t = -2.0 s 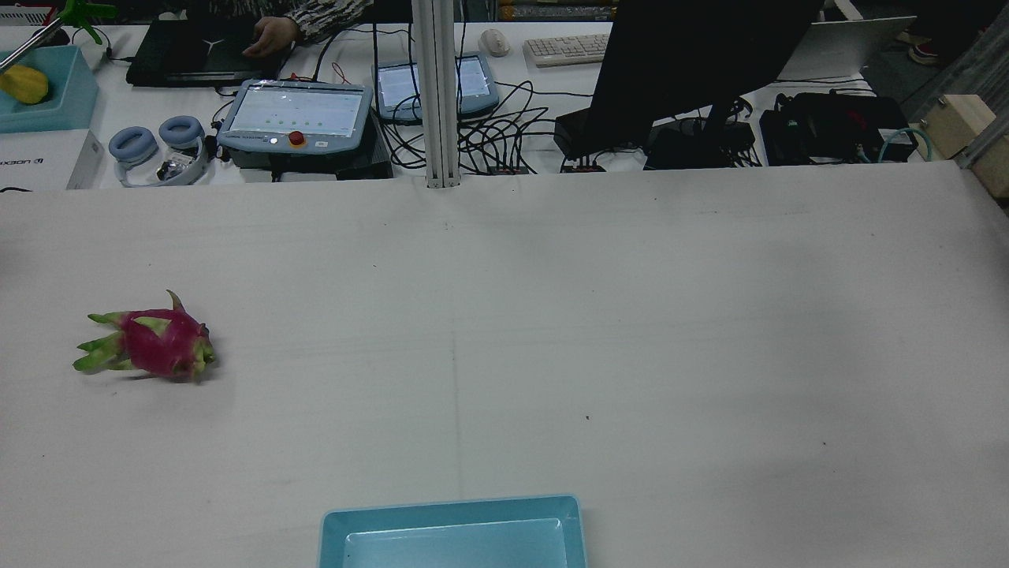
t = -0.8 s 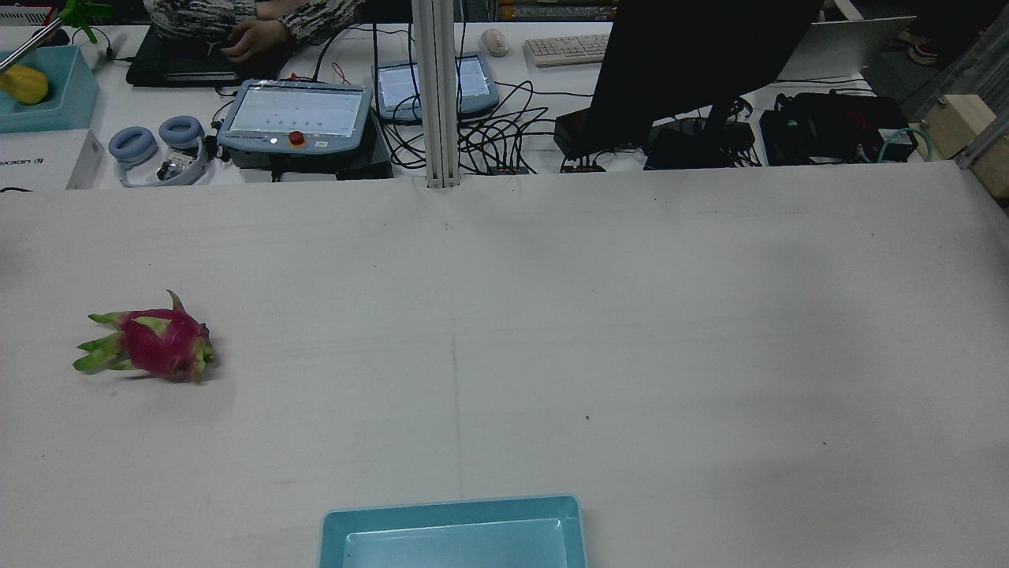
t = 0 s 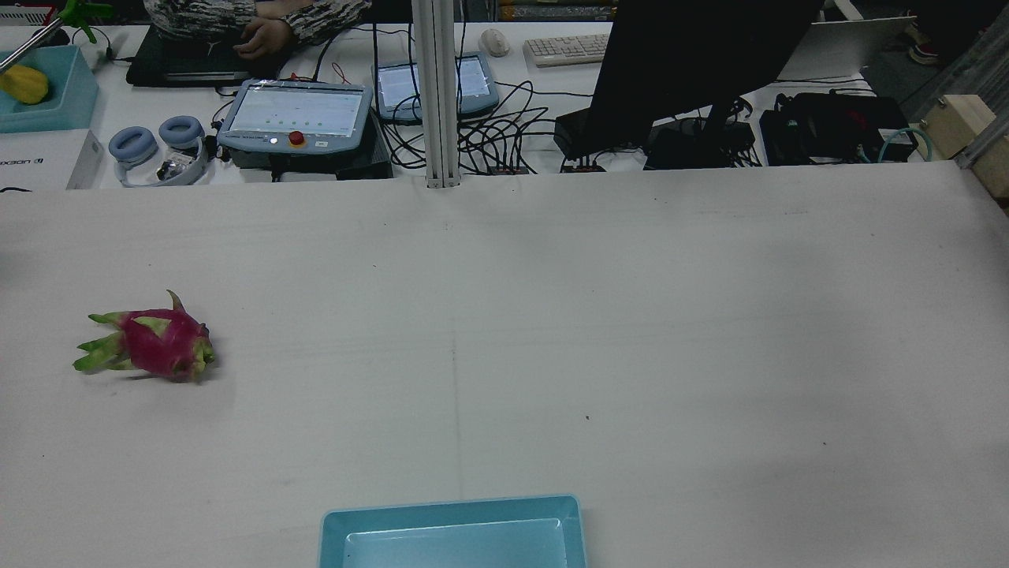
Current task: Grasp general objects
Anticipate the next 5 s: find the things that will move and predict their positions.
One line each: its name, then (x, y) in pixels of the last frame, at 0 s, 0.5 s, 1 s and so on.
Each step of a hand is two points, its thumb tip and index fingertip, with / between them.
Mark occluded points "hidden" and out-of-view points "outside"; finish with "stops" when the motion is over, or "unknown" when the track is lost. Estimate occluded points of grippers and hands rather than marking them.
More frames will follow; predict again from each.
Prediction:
white and black robot hand: outside outside outside outside (150, 387)/(196, 298) (132, 381)/(200, 299) (104, 372)/(207, 299) (89, 369)/(232, 286) (91, 368)/(245, 269) (116, 373)/(251, 299) (125, 377)/(241, 329)

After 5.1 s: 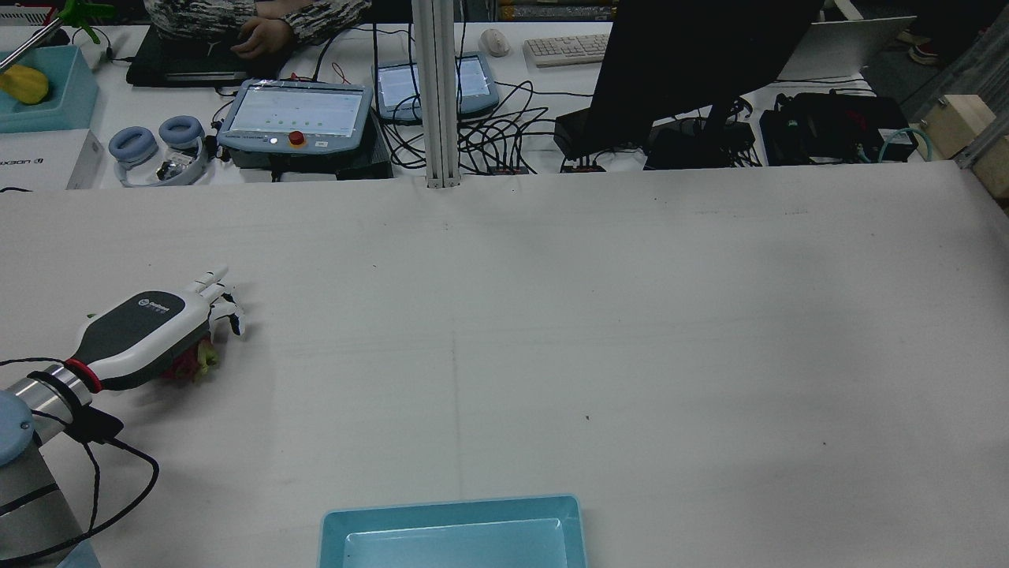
pink dragon fruit: (159, 342) (160, 342) (161, 342) (162, 342) (168, 340) (204, 323) (260, 315) (323, 365) (386, 447) (450, 529) (486, 566)
white and black robot hand: (126, 377)/(240, 333) (126, 379)/(216, 345) (125, 382)/(199, 350) (123, 384)/(200, 349) (120, 390)/(208, 345) (140, 368)/(232, 317) (183, 348)/(276, 297) (242, 390)/(336, 345) (306, 463)/(397, 432) (370, 536)/(459, 519) (409, 566)/(545, 566)

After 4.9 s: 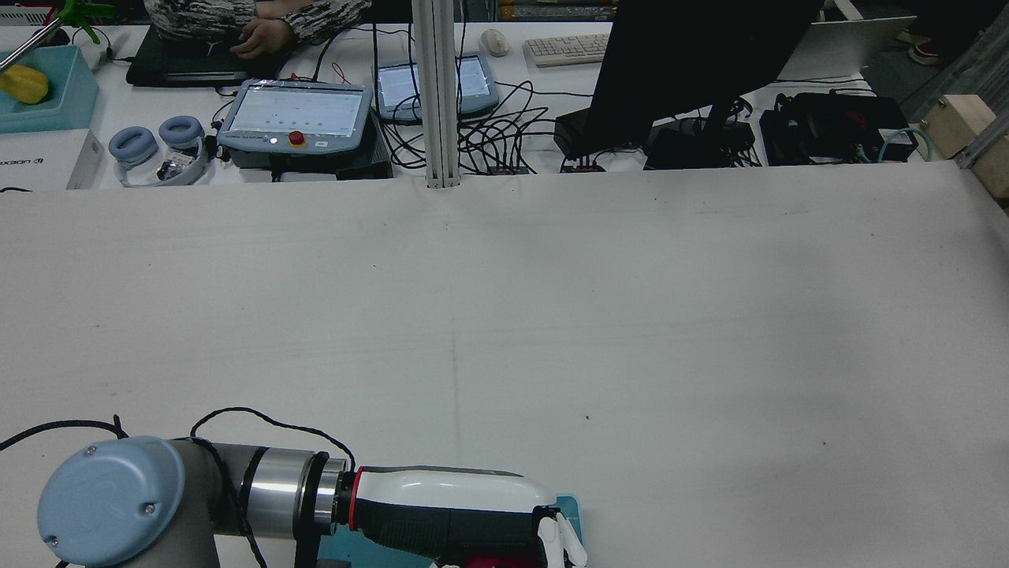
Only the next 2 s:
white and black robot hand: (411, 566)/(544, 566) (388, 566)/(554, 566) (380, 566)/(537, 566) (309, 470)/(438, 446) (233, 365)/(334, 314)

